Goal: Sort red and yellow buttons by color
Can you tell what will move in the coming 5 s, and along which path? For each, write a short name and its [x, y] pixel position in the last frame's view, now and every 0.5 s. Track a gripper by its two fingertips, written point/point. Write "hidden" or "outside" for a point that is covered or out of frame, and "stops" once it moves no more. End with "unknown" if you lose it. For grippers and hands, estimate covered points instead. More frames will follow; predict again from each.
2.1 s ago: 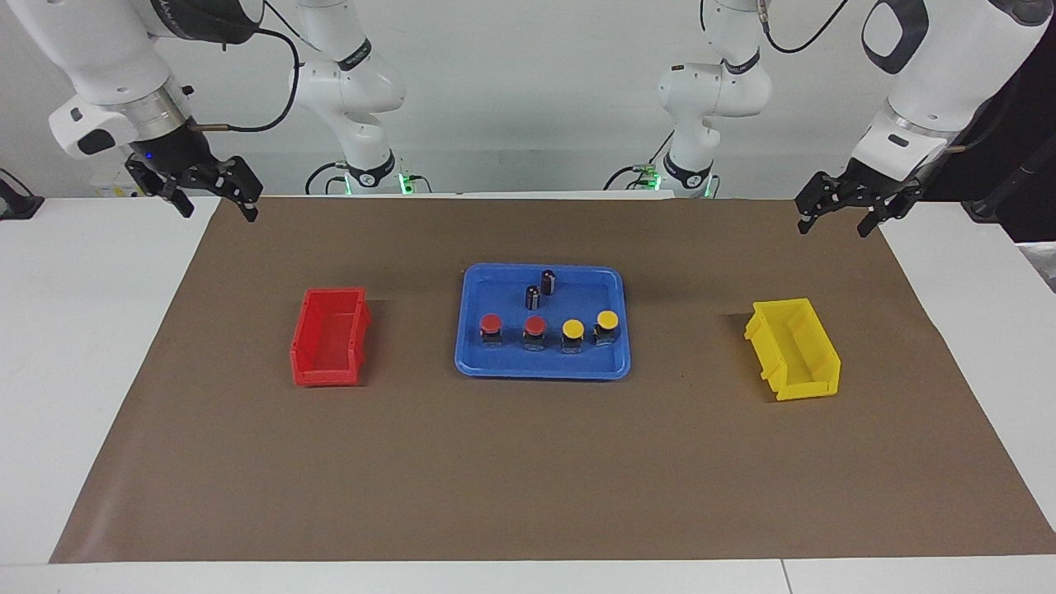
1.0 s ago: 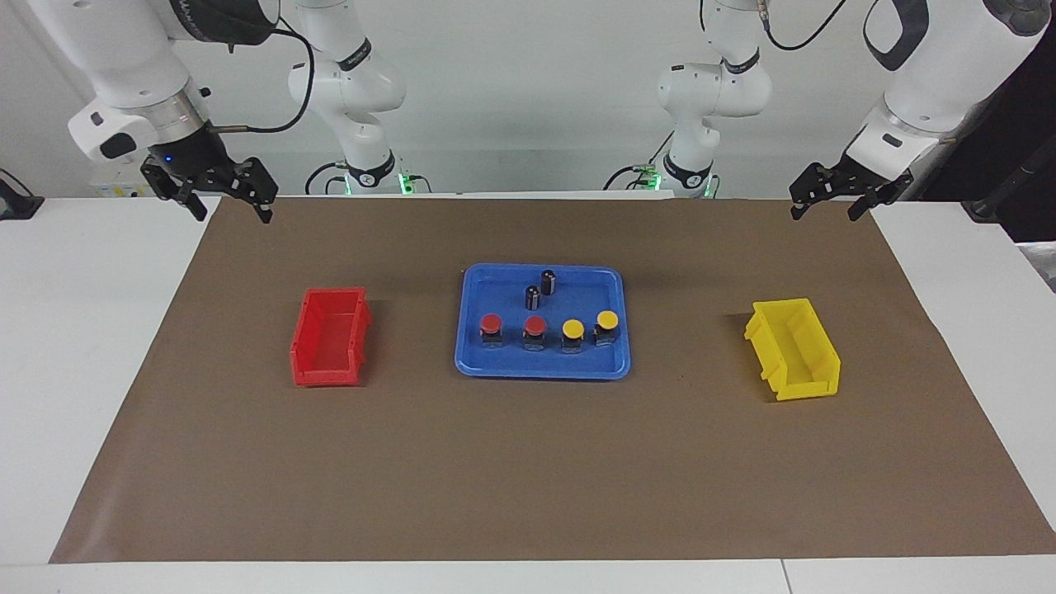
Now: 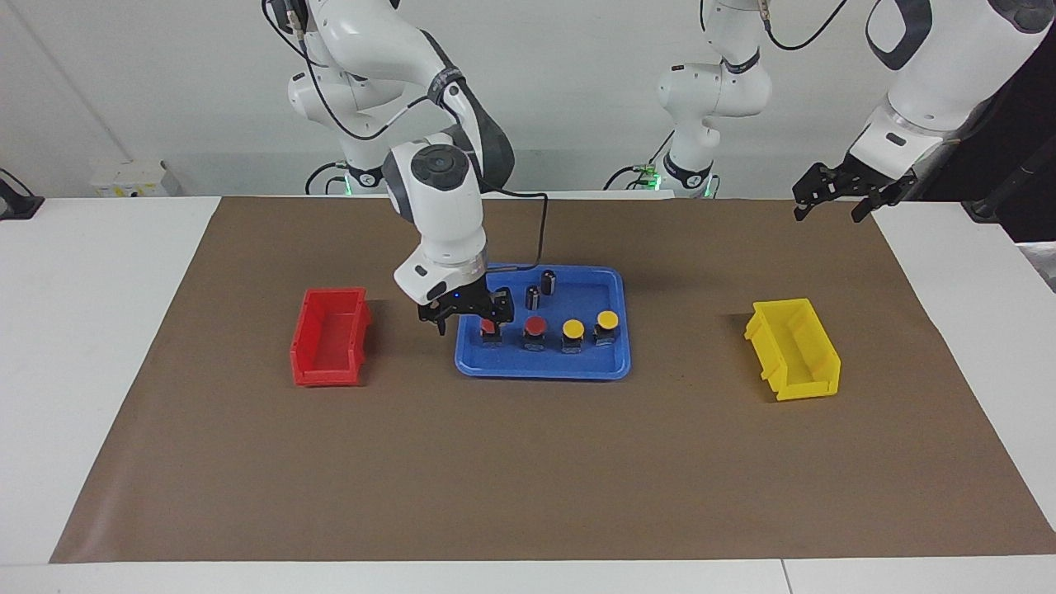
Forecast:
red push button: [490, 330] [490, 330] [490, 330] [490, 330] [488, 330] [402, 322] [319, 314] [327, 321] stops
robot's left gripper: [803, 216]/[856, 217] [803, 216]/[856, 217] [809, 216]/[862, 216] [823, 218]/[875, 216] [826, 221]/[878, 220] [826, 232]/[879, 231] [719, 271]/[769, 269] [621, 310]/[667, 309] [595, 322]/[638, 321] [594, 324]/[634, 324] [596, 326]/[618, 326]
robot's right gripper: [444, 332]/[494, 333] [460, 337]/[505, 338] [463, 335]/[505, 335] [468, 331]/[507, 330] [477, 328]/[504, 328] [449, 319]/[470, 319] [302, 309]/[325, 307] [312, 318]/[334, 316] [322, 318]/[342, 315] [316, 313]/[342, 309] [341, 305]/[378, 301]

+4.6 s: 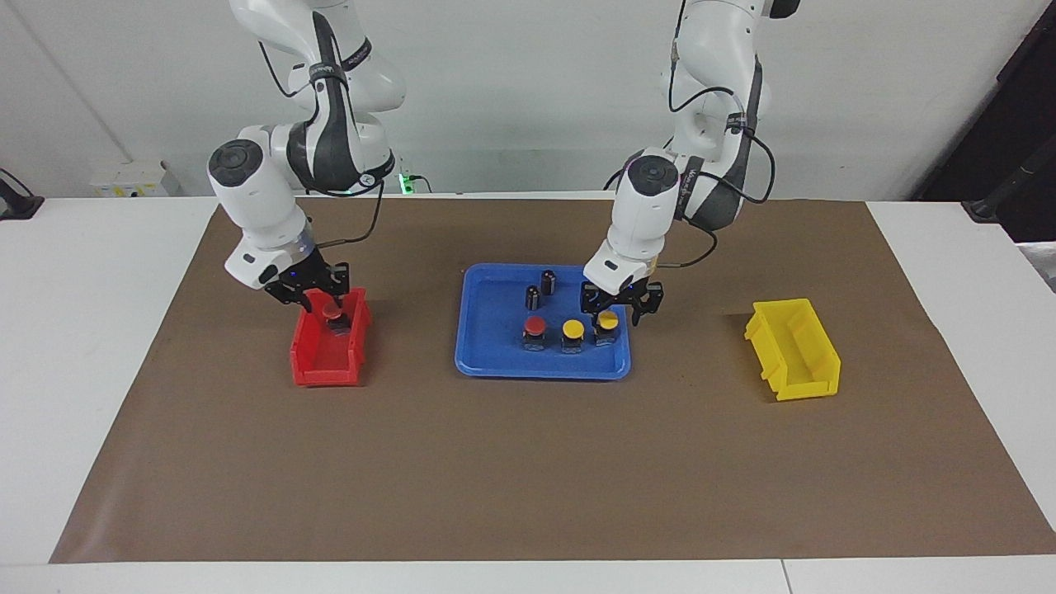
red push button: [535, 333] [535, 333] [535, 333] [535, 333] [535, 333] [535, 333] [513, 333] [396, 332] [325, 340] [325, 346] [328, 349]
yellow push button: [606, 327] [608, 319] [628, 308] [739, 290] [803, 303] [795, 323] [788, 328] stops
robot's left gripper: [594, 324]/[632, 324] [597, 327]/[617, 326] [609, 300]/[629, 299] [748, 281]/[770, 282] [805, 297]/[826, 297] [796, 321]/[817, 321] [782, 326]/[801, 327] [781, 325]/[808, 325] [731, 309]/[772, 307] [580, 312]/[620, 306] [559, 341]/[597, 334]
robot's right gripper: [310, 310]/[339, 305] [381, 307]/[418, 304] [433, 313]/[469, 311] [516, 317]/[551, 317] [517, 329]/[553, 331] [518, 333]/[549, 334] [518, 333]/[538, 334] [367, 330]/[391, 330] [308, 345]/[331, 344] [308, 345]/[330, 344] [314, 349]/[338, 348]

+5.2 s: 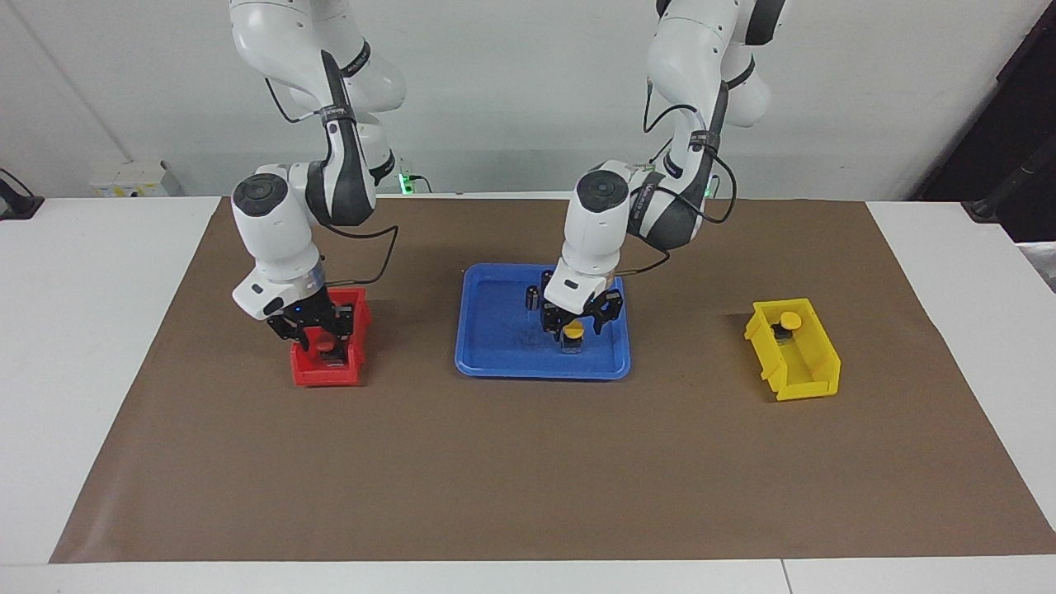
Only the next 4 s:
yellow push button: [573, 337] [573, 337] [682, 340] [791, 343] [819, 348] [806, 357] stops
robot's left gripper: [556, 339]/[593, 333] [563, 338]/[582, 334] [632, 326]/[653, 321] [786, 338]/[808, 336] [821, 343]/[842, 339] [803, 355]/[821, 351] [790, 359]/[814, 353] [804, 348]/[838, 341] [831, 269]/[885, 265]
robot's right gripper: [306, 348]/[340, 346] [266, 309]/[322, 307] [217, 215]/[279, 217] [203, 212]/[263, 215] stops

